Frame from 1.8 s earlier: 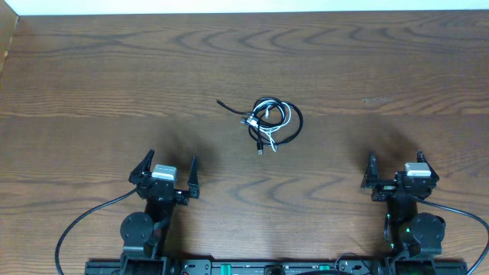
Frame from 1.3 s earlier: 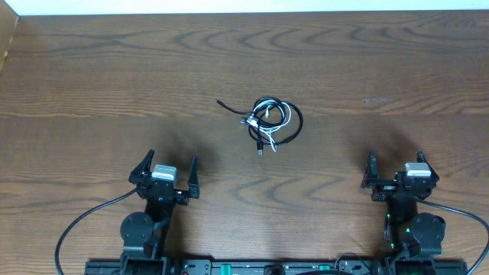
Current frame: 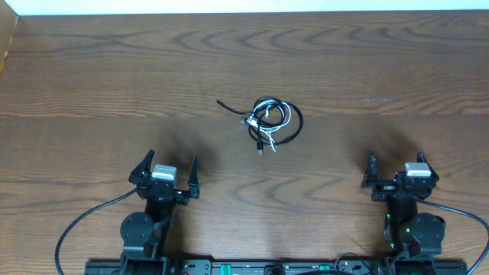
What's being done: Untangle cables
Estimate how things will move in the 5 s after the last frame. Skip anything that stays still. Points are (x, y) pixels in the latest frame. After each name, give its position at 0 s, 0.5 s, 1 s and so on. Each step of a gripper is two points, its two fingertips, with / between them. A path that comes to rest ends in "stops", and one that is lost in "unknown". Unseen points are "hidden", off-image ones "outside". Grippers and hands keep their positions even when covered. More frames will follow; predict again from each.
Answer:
robot's left gripper: (155, 151)/(195, 159) (155, 152)/(195, 159) (155, 152)/(195, 159) (155, 152)/(195, 159) (155, 151)/(195, 159) (155, 151)/(195, 159) (155, 154)/(194, 159) (159, 155)/(196, 159) (162, 152)/(199, 153) (164, 137)/(202, 139) (166, 119)/(202, 112)
robot's right gripper: (371, 153)/(415, 153) (371, 153)/(415, 153) (371, 153)/(415, 153) (371, 153)/(415, 153) (371, 153)/(415, 153) (371, 152)/(416, 153) (368, 155)/(411, 154) (366, 147)/(409, 145) (364, 140)/(405, 133) (350, 140)/(388, 130) (344, 133)/(381, 125)

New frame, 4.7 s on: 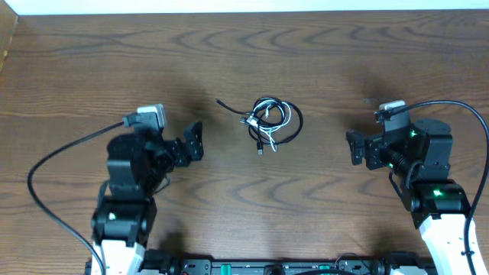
black cable: (271, 121) (271, 121) (271, 121) (271, 121) (283, 138) (289, 154) (276, 156) (271, 155) (277, 152) (305, 135) (334, 114)
white cable: (270, 121) (270, 121) (270, 121) (270, 121) (277, 131) (280, 140) (266, 135) (263, 133) (269, 131) (265, 131) (254, 120)
robot's left gripper: (164, 125)/(200, 123) (167, 130)/(203, 121) (224, 104)/(258, 107) (265, 142)/(278, 145) (282, 128)/(283, 129) (271, 117)/(272, 118) (235, 102)/(237, 102) (251, 89)/(253, 90) (261, 89)/(262, 89) (184, 120)/(185, 120) (131, 121)/(132, 120)
robot's right gripper: (348, 133)/(386, 125) (347, 131)/(385, 126) (352, 129)/(390, 128) (352, 128)/(390, 128) (339, 129)/(374, 126) (294, 141)/(320, 133) (293, 165)/(315, 150) (268, 178)/(285, 152) (273, 161)/(275, 159) (340, 139)/(340, 139) (366, 118)/(366, 118)

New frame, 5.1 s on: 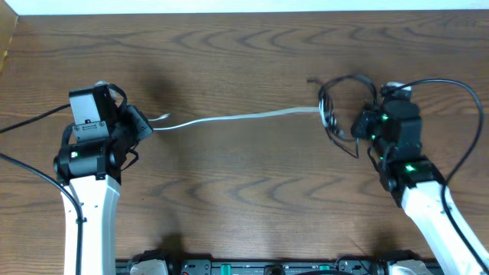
black cable: (340, 109) (312, 113) (300, 115) (297, 124) (296, 132) (310, 141) (352, 161) (327, 163) (303, 166) (293, 167) (293, 167)
white cable: (252, 117) (263, 119) (252, 129) (250, 130) (242, 133) (236, 149) (314, 180) (290, 176) (266, 171) (257, 170) (259, 171)
robot's left gripper: (134, 121)/(135, 120) (177, 118)/(206, 108) (246, 111)/(270, 116) (280, 113)/(300, 120) (274, 131)/(275, 131) (229, 116)/(230, 116) (206, 103)/(207, 103) (226, 120)/(241, 119) (233, 132)/(255, 131) (249, 139)/(271, 139) (263, 155)/(276, 156)
robot's right gripper: (366, 105)/(366, 105) (310, 98)/(310, 98) (303, 103)/(303, 103) (296, 108)/(296, 108) (300, 109)/(300, 109) (365, 133)/(365, 133) (378, 120)/(378, 120) (299, 120)/(299, 120) (318, 117)/(318, 117) (324, 115)/(324, 115) (324, 117)/(324, 117)

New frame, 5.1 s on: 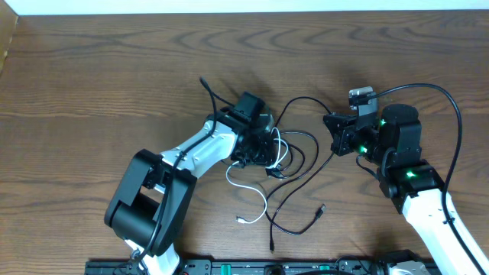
black cable: (293, 167) (294, 169) (297, 173) (297, 176) (297, 176) (297, 175) (292, 170) (289, 169) (285, 171) (282, 172) (281, 173)
white cable: (260, 171) (258, 175) (262, 175) (265, 173) (265, 173) (267, 172) (265, 165) (271, 160) (280, 163) (284, 172) (280, 174)
robot's left gripper: (264, 160)/(275, 161) (265, 170)/(267, 170) (238, 146)/(239, 146) (239, 140)/(252, 138) (258, 142)/(274, 143) (273, 155)/(274, 156) (264, 125)/(265, 125) (267, 124)/(268, 124) (280, 126)/(281, 126) (286, 123)/(287, 124) (238, 139)/(257, 140)
robot's right gripper: (325, 118)/(325, 118) (327, 118)/(327, 118) (355, 136)/(360, 137) (318, 134)/(327, 133) (313, 140)/(323, 139) (314, 140)/(323, 139) (302, 125)/(313, 121) (284, 131)/(293, 126) (289, 129)/(301, 125) (282, 132)/(295, 126) (287, 135)/(299, 131)

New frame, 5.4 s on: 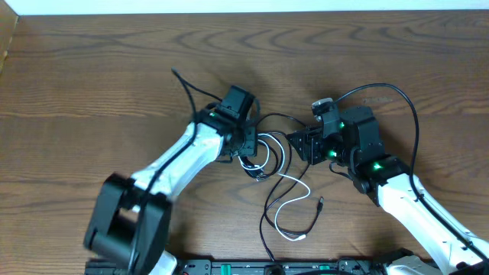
black cable: (280, 174) (281, 173) (277, 159) (280, 148) (284, 154) (277, 159) (274, 159) (258, 162) (265, 163) (272, 164) (278, 164)
white cable: (277, 176) (279, 175) (281, 159) (287, 146) (289, 130) (269, 116) (253, 122) (238, 122) (257, 134) (276, 146) (290, 155)
robot's left gripper: (234, 145)/(254, 146) (245, 148)/(247, 148) (254, 123)/(255, 124) (260, 122)/(262, 122) (270, 107)/(271, 107) (216, 98)/(217, 98) (190, 117)/(191, 117) (233, 104)/(234, 104) (254, 103)/(261, 105) (233, 129)/(243, 128) (256, 153)/(266, 153)
robot's right gripper: (288, 136)/(301, 132) (289, 136)/(302, 132) (287, 138)/(299, 134) (280, 138)/(290, 133) (311, 145)/(311, 145) (321, 139)/(321, 139) (311, 137)/(319, 137) (272, 135)/(288, 125) (276, 135)/(280, 132) (297, 139)/(308, 137) (301, 149)/(312, 149)

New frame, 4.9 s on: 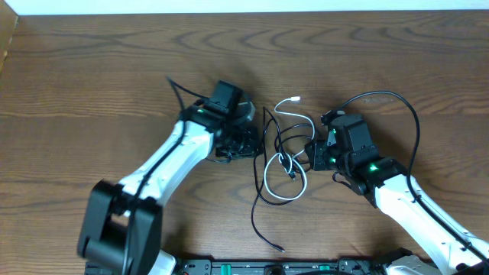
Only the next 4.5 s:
black cable: (278, 164) (278, 164) (278, 164) (278, 164) (278, 164) (277, 160) (275, 155) (273, 149) (272, 145) (272, 142)
white cable: (290, 155) (290, 155) (290, 155) (290, 155) (290, 155) (290, 155) (290, 156) (290, 156) (295, 138) (297, 133)
robot's left gripper: (253, 152)/(263, 151) (274, 134)/(287, 134) (277, 146)/(280, 146) (275, 133)/(288, 132) (278, 137)/(295, 139) (281, 126)/(282, 126) (285, 114)/(286, 114) (284, 112)/(285, 112) (279, 109)/(280, 109) (282, 105)/(283, 105)
robot's right gripper: (305, 147)/(316, 147) (298, 151)/(308, 151) (302, 150)/(313, 149) (304, 149)/(318, 149) (304, 149)/(318, 149) (299, 145)/(313, 144) (285, 141)/(296, 139) (293, 153)/(298, 152) (304, 170)/(304, 170) (291, 157)/(299, 156)

